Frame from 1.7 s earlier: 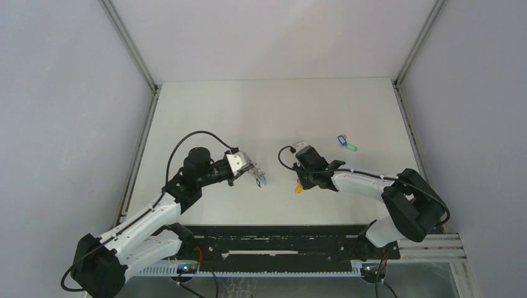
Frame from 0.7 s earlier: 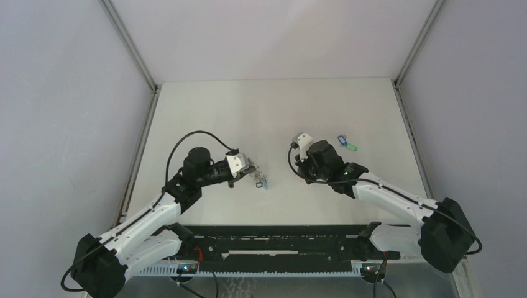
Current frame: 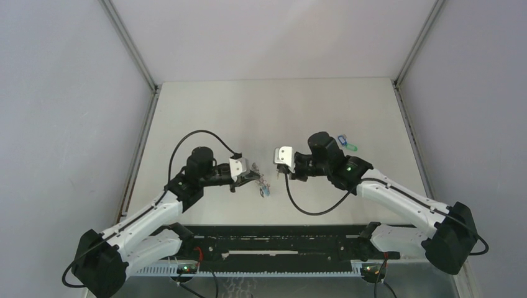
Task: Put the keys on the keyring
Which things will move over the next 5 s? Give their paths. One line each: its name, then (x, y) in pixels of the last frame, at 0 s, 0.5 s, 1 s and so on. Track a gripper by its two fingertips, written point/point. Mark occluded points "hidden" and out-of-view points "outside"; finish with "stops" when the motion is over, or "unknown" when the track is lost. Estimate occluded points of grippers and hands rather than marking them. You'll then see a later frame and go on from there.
robot's right gripper: (279, 171)/(279, 171) (271, 177)/(271, 177) (270, 179)/(270, 178) stops

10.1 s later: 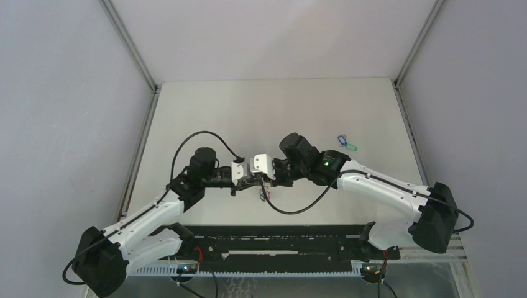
keyring with tagged keys: (264, 189) (264, 187) (264, 186) (265, 185) (267, 185) (266, 179) (266, 179) (266, 181) (267, 182) (268, 182) (271, 180)
robot's left gripper: (262, 183)/(262, 183) (263, 182)/(263, 182) (263, 176)/(263, 176) (264, 171)/(264, 171) (264, 166)/(264, 166) (264, 162)/(264, 162) (265, 165)/(265, 165) (266, 167)/(266, 167) stops
robot's right gripper: (266, 182)/(266, 181) (264, 182)/(264, 181) (264, 177)/(264, 176) (266, 173)/(266, 172) (266, 172)/(266, 172) (271, 175)/(271, 169) (274, 167)/(274, 161) (269, 172)/(269, 168) stops

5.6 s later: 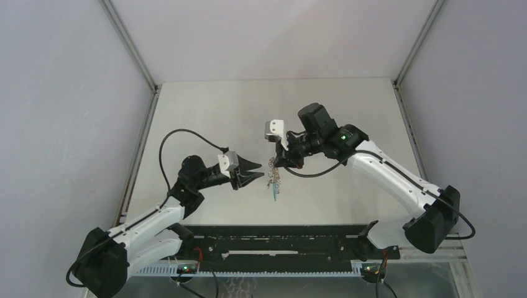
keyring with tagged keys: (273, 177) (272, 187) (274, 187) (274, 190) (271, 190) (272, 191) (272, 192) (271, 189) (271, 187) stops
key with yellow tag: (274, 173) (275, 182) (276, 183) (276, 186) (273, 186) (273, 187) (273, 187) (273, 184) (273, 181) stops
robot's left gripper: (262, 166)/(264, 172) (264, 164)/(266, 170) (270, 175)/(270, 179) (270, 175)/(271, 179) (270, 175)/(270, 178) (272, 176)/(272, 177) (272, 177)/(272, 177) (271, 175)/(271, 175) (270, 174)/(270, 174) (270, 171)/(270, 171) (270, 169)/(270, 169)
robot's right gripper: (274, 165)/(274, 165) (275, 173)/(275, 172) (274, 174)/(274, 173) (273, 175)/(273, 175) (272, 176)/(272, 176) (271, 177)/(271, 176) (275, 177)/(275, 173) stops

